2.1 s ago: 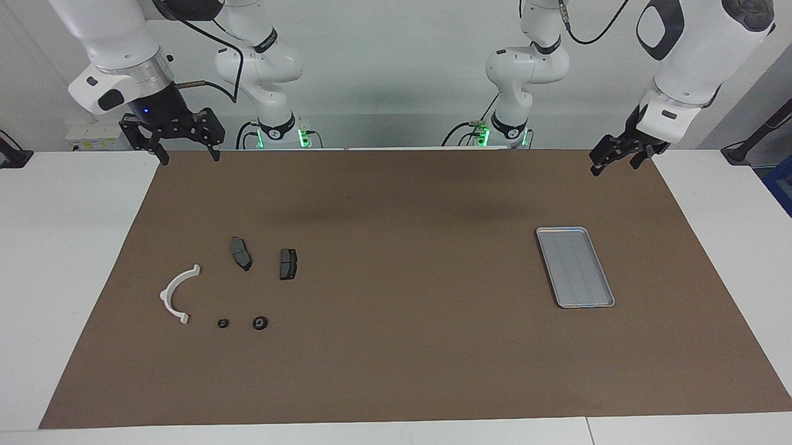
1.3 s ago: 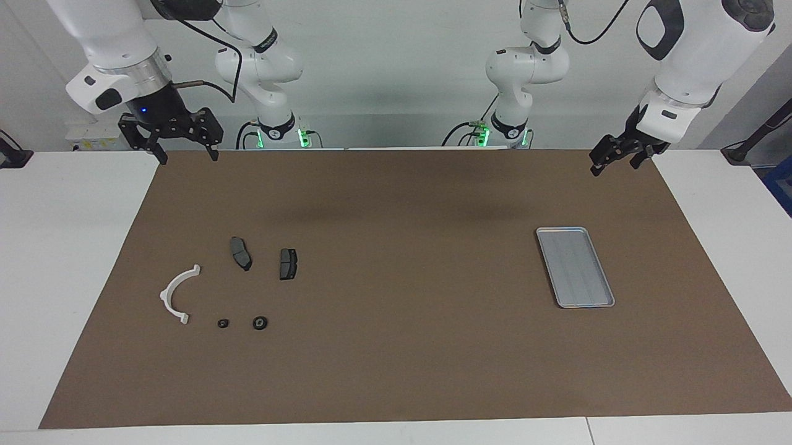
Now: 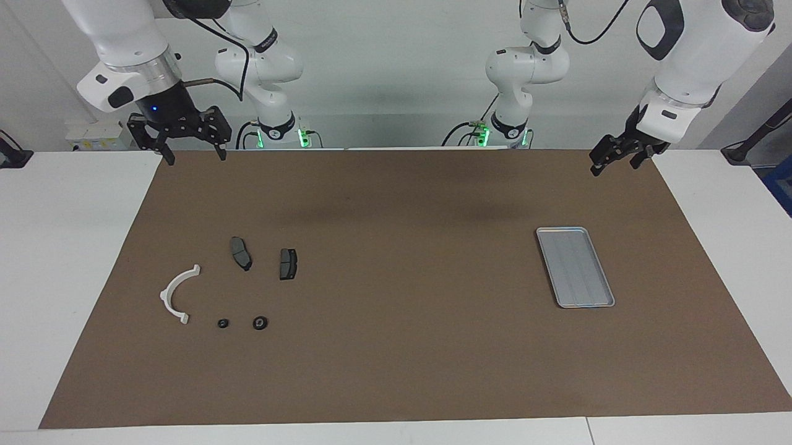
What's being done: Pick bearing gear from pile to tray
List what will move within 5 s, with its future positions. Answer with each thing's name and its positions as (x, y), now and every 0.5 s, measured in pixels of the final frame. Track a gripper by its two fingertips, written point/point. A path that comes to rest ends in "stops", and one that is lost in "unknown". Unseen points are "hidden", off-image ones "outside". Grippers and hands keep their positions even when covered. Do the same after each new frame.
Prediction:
robot's right gripper: (174, 162)/(222, 157) (186, 204)/(231, 199) (213, 258)/(254, 254) (228, 300)/(266, 297) (241, 315)/(278, 316) (240, 319)/(273, 320) (238, 322)/(270, 324) (241, 323)/(271, 326) (243, 322)/(269, 325) (244, 322)/(267, 324) (250, 322)/(263, 324)

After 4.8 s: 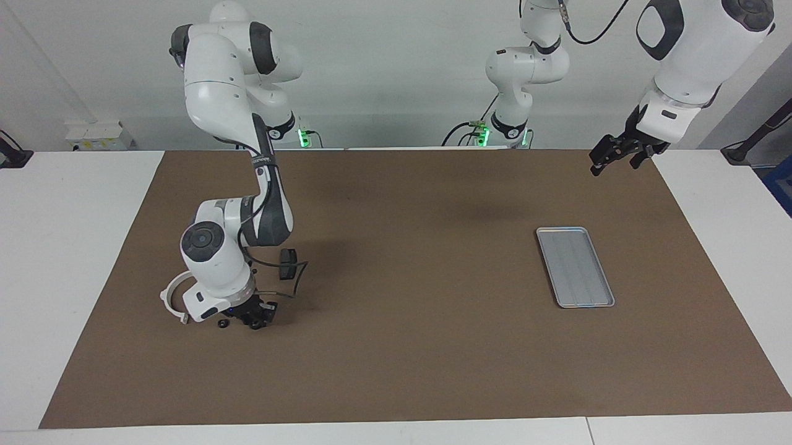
larger black bearing gear: (257, 323) (257, 322) (258, 298) (284, 256) (389, 205) (427, 221) (435, 244) (435, 250) stops
robot's left gripper: (598, 172)/(634, 165) (598, 172)/(634, 165) (598, 172)/(634, 165) (598, 172)/(634, 165) (598, 172)/(634, 165) (598, 172)/(634, 165) (598, 172)/(634, 165) (598, 172)/(634, 165) (598, 172)/(634, 165) (594, 173)/(630, 167) (514, 199)/(548, 189)
robot's right gripper: (249, 322)/(264, 324) (250, 322)/(263, 324) (250, 295)/(264, 296) (289, 227)/(304, 230) (387, 194)/(399, 199) (422, 218)/(433, 224) (429, 243)/(440, 249) (430, 250)/(440, 256) (414, 240)/(437, 254) (380, 238)/(414, 251) (282, 253)/(324, 257)

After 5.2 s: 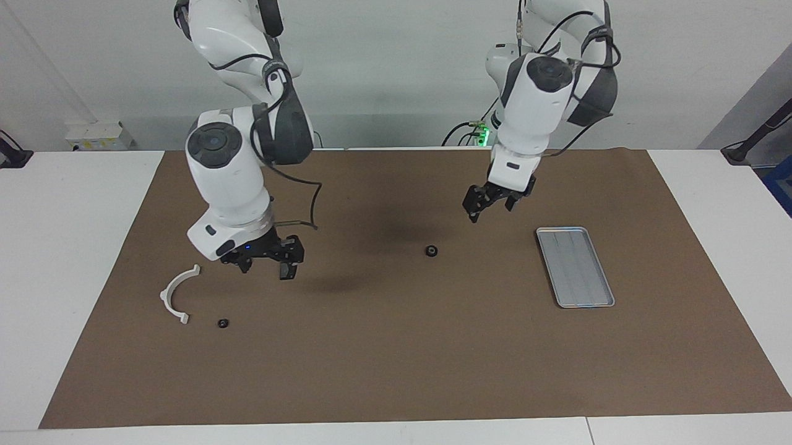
larger black bearing gear: (431, 251) (431, 251) (431, 251) (431, 251) (431, 251) (431, 251) (432, 252) (496, 235) (565, 237) stops
robot's left gripper: (477, 219)/(510, 209) (423, 257)/(452, 245) (417, 260)/(445, 249) (419, 261)/(444, 251) (421, 260)/(444, 250) (425, 258)/(440, 252) (428, 257)/(438, 253) (495, 238)/(506, 234) (566, 241)/(577, 240) stops
robot's right gripper: (249, 269)/(291, 268) (206, 297)/(247, 295) (196, 316)/(234, 314) (207, 318)/(245, 319) (208, 321)/(242, 321) (203, 322)/(237, 324) (203, 324)/(236, 326) (208, 326)/(231, 327) (213, 327)/(222, 328) stops

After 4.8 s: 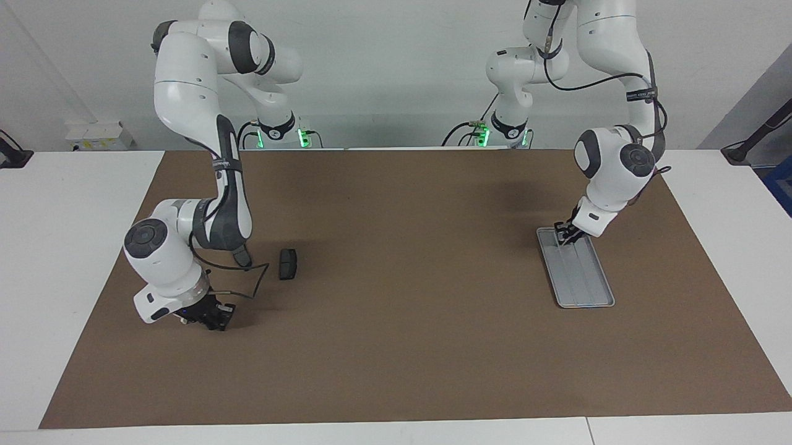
smaller black bearing gear: (219, 325) (239, 286) (322, 215) (406, 210) (438, 241) (437, 261) stops
robot's left gripper: (563, 243)/(574, 242) (561, 245)/(572, 243) (557, 246)/(576, 242) (567, 247)/(598, 242) (560, 247)/(591, 242) (556, 249)/(588, 243) (551, 250)/(583, 243) (530, 250)/(560, 242) (453, 258)/(484, 248) (430, 265)/(450, 259) (427, 264)/(445, 258)
robot's right gripper: (213, 327)/(222, 328) (232, 291)/(242, 291) (315, 212)/(325, 215) (406, 204)/(414, 208) (431, 238)/(438, 242) (431, 259)/(438, 263) (427, 261)/(438, 268) (408, 251)/(435, 270) (362, 241)/(396, 256) (254, 235)/(297, 240) (201, 238)/(247, 237)

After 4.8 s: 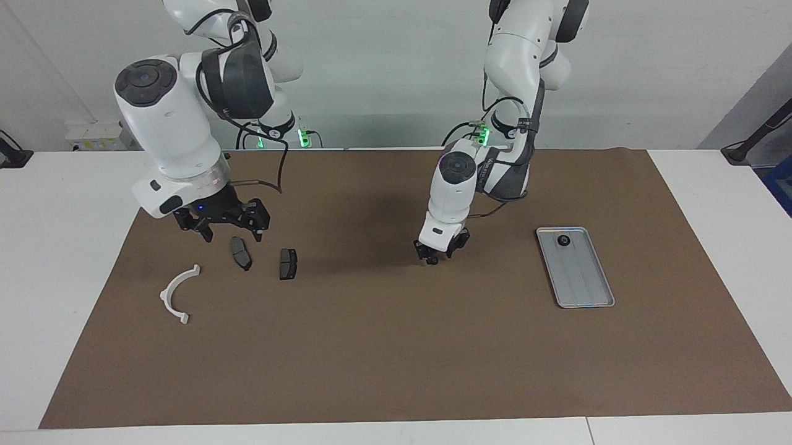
smaller black bearing gear: (433, 261) (433, 261) (433, 261) (435, 261) (456, 262) (543, 259) (584, 267) (578, 276) stops
robot's left gripper: (428, 263)/(447, 257) (427, 264)/(443, 259) (427, 264)/(443, 260) (431, 264)/(439, 261) (455, 264)/(463, 261) (549, 257)/(557, 256) (584, 271)/(593, 269) (579, 280)/(587, 279) (576, 280)/(585, 279) (583, 269)/(615, 264) (603, 203)/(640, 199)
robot's right gripper: (211, 238)/(257, 238) (188, 237)/(234, 238) (170, 219)/(219, 218) (165, 159)/(213, 159) (168, 155)/(216, 155) (172, 152)/(219, 152) stops

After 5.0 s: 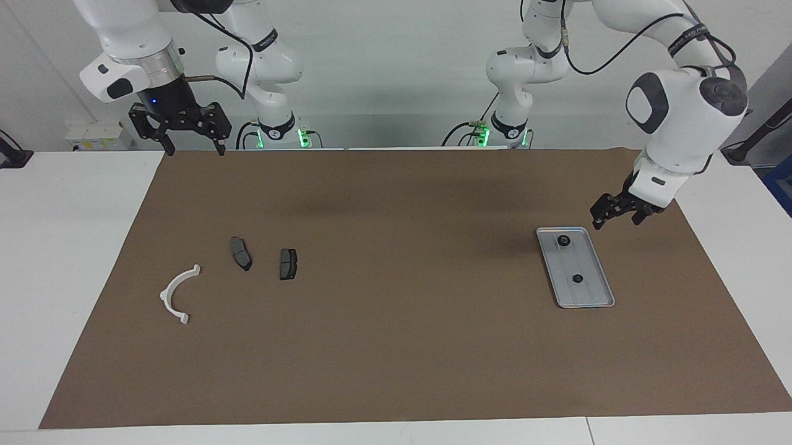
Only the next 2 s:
robot's left gripper: (603, 205)/(640, 201) (603, 170)/(641, 166) (601, 188)/(639, 184) stops

